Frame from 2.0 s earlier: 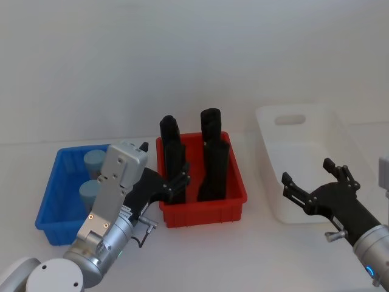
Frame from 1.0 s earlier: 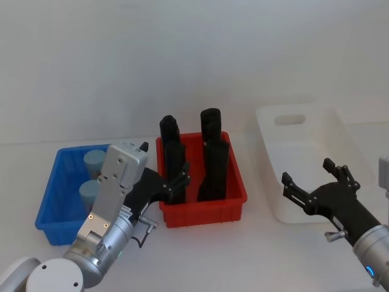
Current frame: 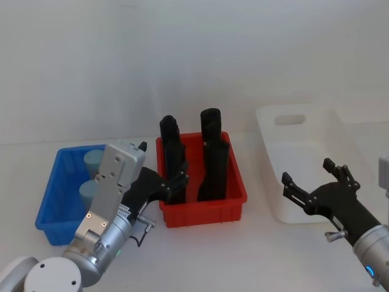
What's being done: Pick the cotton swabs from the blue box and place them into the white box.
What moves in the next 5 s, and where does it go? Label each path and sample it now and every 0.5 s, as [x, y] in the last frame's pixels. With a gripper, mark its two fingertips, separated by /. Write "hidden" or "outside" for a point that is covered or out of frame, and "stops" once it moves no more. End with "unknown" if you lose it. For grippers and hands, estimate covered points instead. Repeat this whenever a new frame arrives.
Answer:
cotton swab jar with blue lid: [94, 198] [94, 198] [94, 198] [94, 198] [94, 198] [94, 198] [94, 198] [94, 197] [98, 189] [111, 173] [123, 157]
robot's left gripper: [144, 148]/[184, 166] [128, 149]/[166, 164] [105, 156]/[142, 167] [85, 164]/[121, 173] [76, 173]/[110, 182] [72, 178]/[106, 187] [74, 182]/[107, 189] [81, 186]/[103, 190] [80, 177]/[103, 182] [89, 150]/[112, 158] [111, 136]/[133, 148]

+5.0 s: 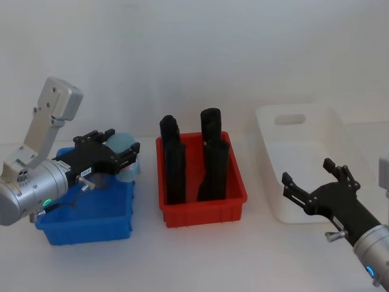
cotton swab jar with blue lid: [123, 157] [151, 159] [163, 164] [166, 165] [168, 165] [168, 165] [168, 165] [168, 165] [168, 165] [167, 165] [172, 162]
robot's left gripper: [111, 136]/[133, 148] [141, 136]/[161, 152] [155, 139]/[174, 157] [159, 140]/[178, 158] [161, 141]/[179, 159] [161, 141]/[179, 159] [161, 141]/[179, 159] [161, 141]/[179, 159] [161, 141]/[179, 159] [161, 140]/[179, 159] [156, 137]/[183, 164]
robot's right gripper: [285, 176]/[324, 162] [285, 176]/[324, 162] [283, 177]/[323, 163] [261, 188]/[297, 168] [222, 204]/[254, 177] [193, 205]/[222, 174] [174, 199]/[202, 167] [161, 193]/[189, 161] [153, 186]/[177, 158] [152, 180]/[170, 160] [154, 178]/[171, 158]

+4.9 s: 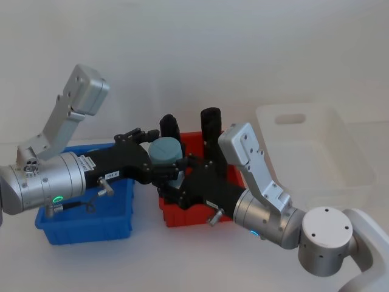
cotton swab jar with blue lid: [167, 164] [193, 155] [219, 147] [262, 139] [304, 132] [326, 136] [321, 155] [315, 174] [314, 178] stops
robot's right gripper: [153, 178]/[170, 159] [163, 174]/[182, 156] [202, 159]/[223, 144] [257, 144]/[281, 134] [302, 134]/[326, 128] [310, 138]/[334, 133] [302, 149]/[328, 142] [297, 150]/[331, 141] [305, 136]/[340, 128] [312, 128]/[349, 120] [310, 134]/[347, 126]

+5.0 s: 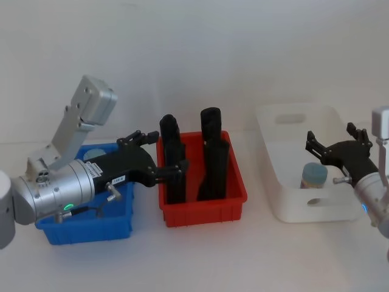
robot's left gripper: [156, 138]/[185, 165] [155, 140]/[187, 165] [152, 143]/[187, 165] [148, 146]/[186, 166] stops
robot's right gripper: [310, 134]/[347, 126] [301, 150]/[340, 140] [291, 166]/[330, 154] [285, 177]/[324, 162] [285, 176]/[324, 162] [284, 176]/[324, 162] [276, 176]/[313, 160] [255, 169]/[289, 151] [231, 166]/[261, 148] [211, 169]/[239, 150] [199, 168]/[226, 150]

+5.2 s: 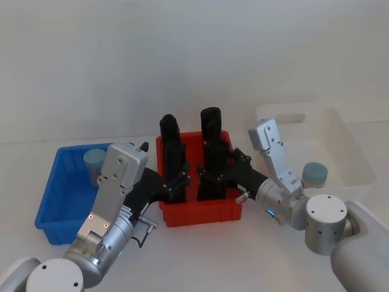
black rolled bundle: [215, 172] [217, 162] [220, 152] [233, 139] [261, 121] [289, 103] [304, 114] [318, 125] [313, 140] [296, 166] [283, 169]
robot's right gripper: [197, 168]/[222, 150] [201, 162]/[214, 152] [206, 148]/[217, 141] [218, 124]/[229, 118] [243, 100]/[255, 94] [283, 87]/[296, 82] [318, 89]/[332, 86] [324, 105]/[338, 101] [308, 118]/[320, 115] [289, 127]/[311, 121] [281, 131]/[314, 121]

